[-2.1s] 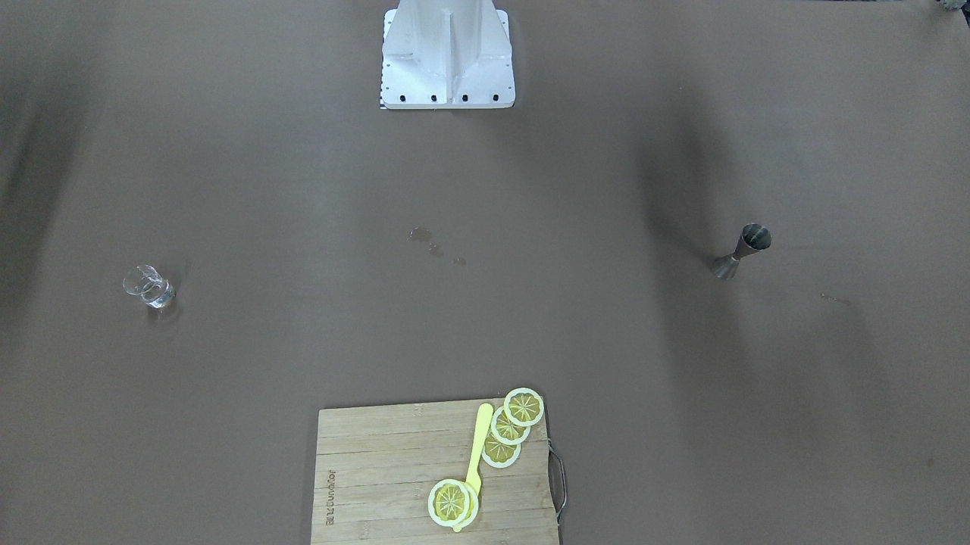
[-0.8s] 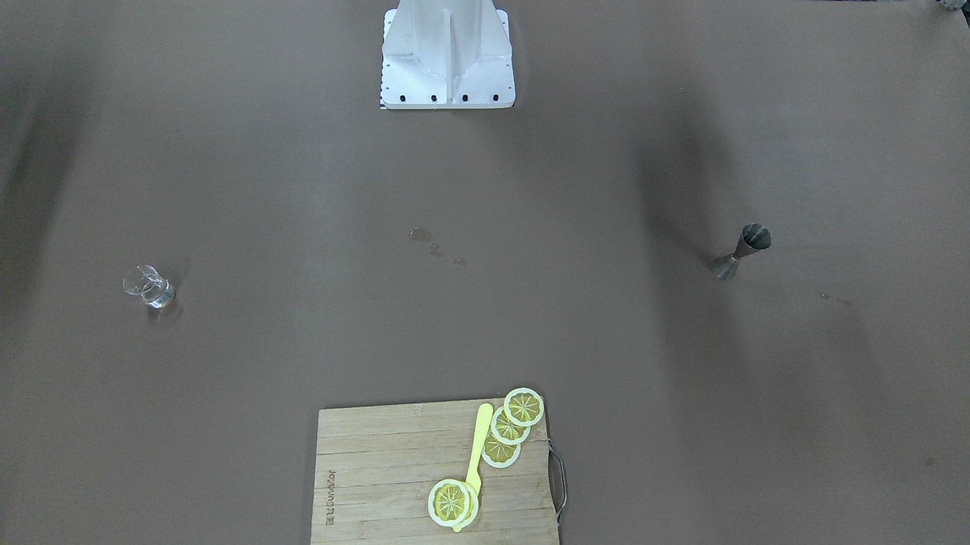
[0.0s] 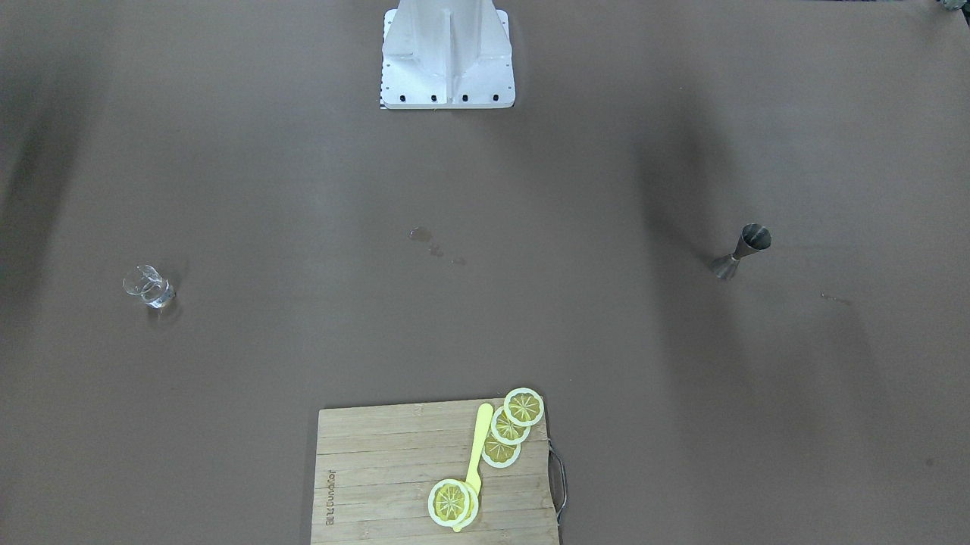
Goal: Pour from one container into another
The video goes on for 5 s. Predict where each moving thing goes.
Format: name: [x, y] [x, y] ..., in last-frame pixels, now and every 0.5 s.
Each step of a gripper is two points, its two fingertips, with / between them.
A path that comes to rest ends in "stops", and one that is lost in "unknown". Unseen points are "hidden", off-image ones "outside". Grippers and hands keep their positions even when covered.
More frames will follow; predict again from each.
robot's left gripper: outside outside outside outside outside/[930, 194] [893, 179]/[844, 198] [774, 171]/[721, 191] [718, 145]/[668, 164] [693, 121]/[647, 139] [711, 127]/[665, 144] [731, 157]/[681, 173]
robot's right gripper: outside outside outside outside outside outside outside [7, 232]/outside [13, 241]/outside [27, 266]/outside [46, 275]/outside

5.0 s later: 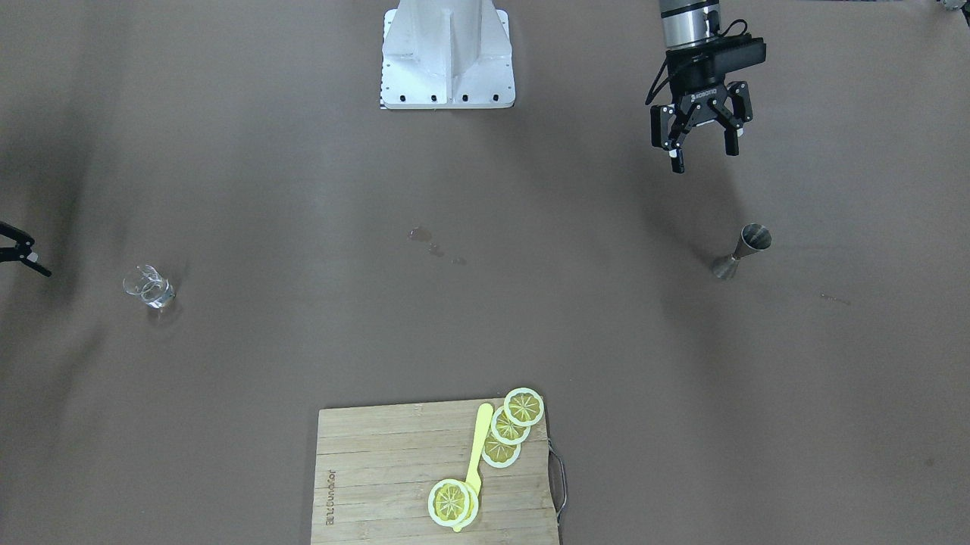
robot's left gripper: [731, 157]/[681, 173] [711, 173]/[664, 187] [693, 171]/[649, 182] [715, 174]/[673, 189] [730, 186]/[687, 199] [733, 195]/[688, 207] [750, 201]/[704, 214] [758, 212]/[712, 226] [757, 228]/[712, 244] [757, 239]/[714, 255] [758, 244]/[716, 260]
robot's right gripper: [45, 275]/outside [89, 278]/[40, 325] [107, 246]/[64, 291] [101, 241]/[54, 284] [111, 252]/[64, 293] [113, 246]/[67, 288] [110, 242]/[66, 285] [118, 242]/[78, 286] [132, 250]/[96, 295] [136, 256]/[101, 301] [141, 252]/[108, 298]

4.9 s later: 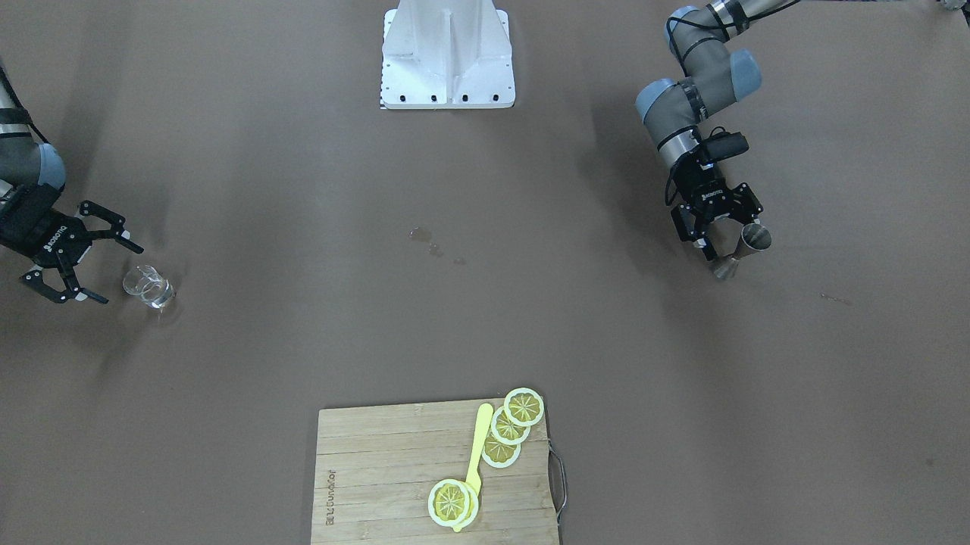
steel double-cone jigger: [741, 251] [741, 251] [741, 251] [741, 251] [741, 251] [741, 251] [741, 251] [732, 248] [718, 241] [699, 235] [647, 229]
robot's left gripper: [757, 243]/[715, 259] [761, 245]/[719, 261] [762, 247]/[722, 262] [765, 252]/[732, 265] [766, 254]/[734, 266] [762, 256]/[732, 268] [751, 263]/[737, 269] [747, 263]/[737, 267] [740, 259]/[729, 263] [705, 255]/[693, 258] [666, 250]/[653, 251]
robot's right gripper: [140, 255]/[106, 301] [139, 247]/[107, 294] [134, 245]/[103, 292] [140, 256]/[108, 303] [146, 268]/[114, 315] [150, 272]/[118, 320] [155, 273]/[124, 320] [159, 274]/[129, 320] [164, 276]/[135, 322] [168, 278]/[140, 323] [167, 281]/[143, 320]

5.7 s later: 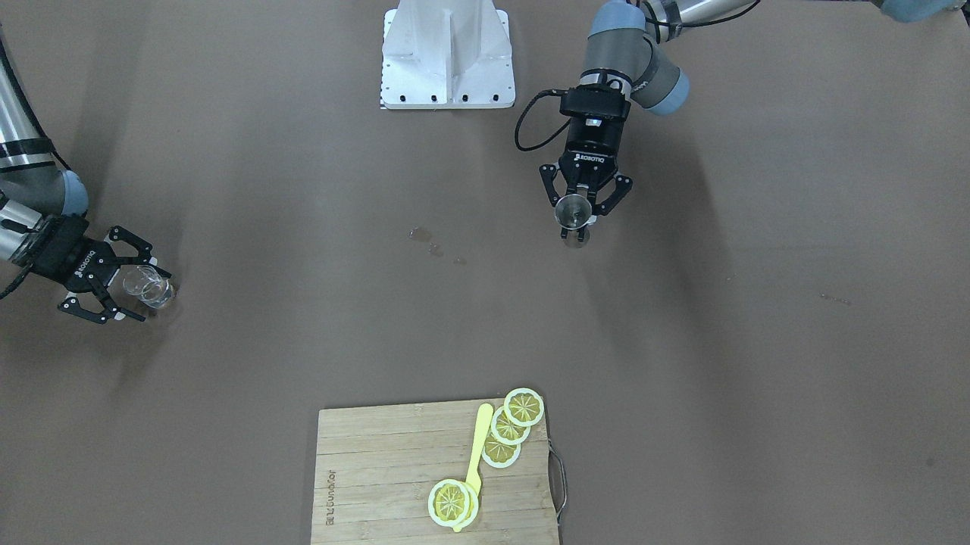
small clear glass measuring cup: [150, 288] [150, 288] [149, 287] [147, 286] [149, 285] [152, 283] [161, 281] [194, 279] [227, 276] [260, 249] [286, 210]
steel double-cone jigger: [574, 220] [505, 211] [486, 208] [474, 205] [469, 207] [468, 211] [464, 211] [448, 191] [431, 171] [432, 168] [438, 172]
robot's left gripper: [573, 243]/[560, 240] [508, 236]/[497, 231] [486, 239]/[477, 231] [475, 231]/[468, 222] [466, 230]/[460, 221] [466, 235]/[459, 226] [466, 237]/[459, 229] [449, 227]/[442, 218] [424, 194]/[419, 185] [426, 182]/[421, 173] [434, 195]/[429, 186]
robot's right gripper: [168, 279]/[143, 318] [168, 277]/[144, 315] [170, 278]/[149, 313] [172, 280]/[153, 310] [172, 281]/[157, 308] [174, 280]/[158, 306] [182, 279]/[167, 305] [209, 284]/[193, 313] [251, 280]/[236, 310] [289, 250]/[274, 282] [316, 205]/[303, 238]

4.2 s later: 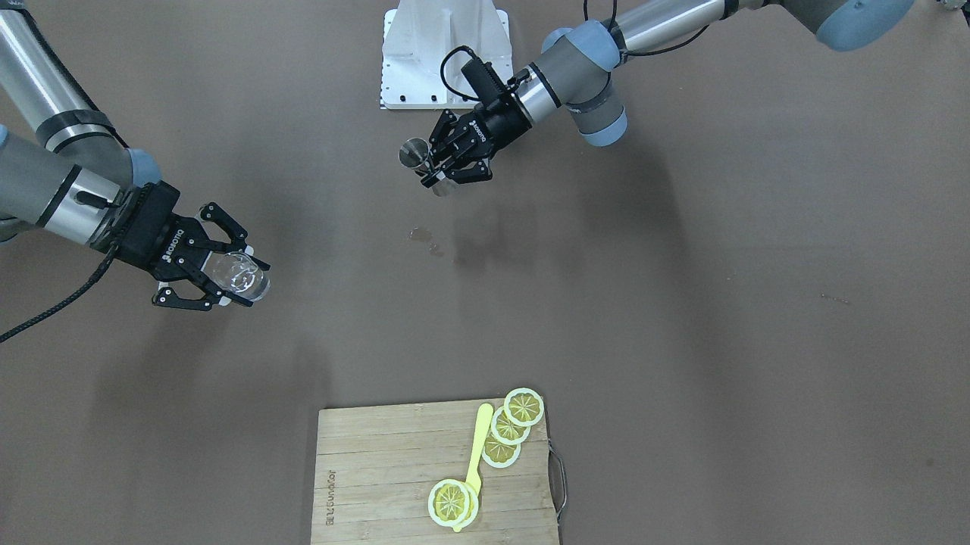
small clear glass measuring cup: [238, 276] [270, 236] [291, 198] [307, 161] [322, 153] [337, 147] [351, 145] [361, 147] [372, 149] [383, 151] [393, 153]
steel double-cone jigger: [426, 165] [435, 169] [439, 174] [439, 178] [441, 183] [442, 188] stops
robot's left gripper: [422, 185]/[417, 176] [429, 186]/[423, 177] [435, 197]/[429, 189] [435, 199]/[429, 191] [436, 204]/[430, 195] [439, 211]/[432, 202] stops
robot's right gripper: [266, 272]/[251, 303] [298, 237]/[284, 270] [320, 191]/[308, 224] [331, 163]/[319, 195] [350, 157]/[339, 186] [356, 154]/[347, 181] [355, 153]/[348, 179] [360, 157]/[356, 182] [373, 158]/[369, 183] [384, 160]/[380, 185] [390, 161]/[386, 187]

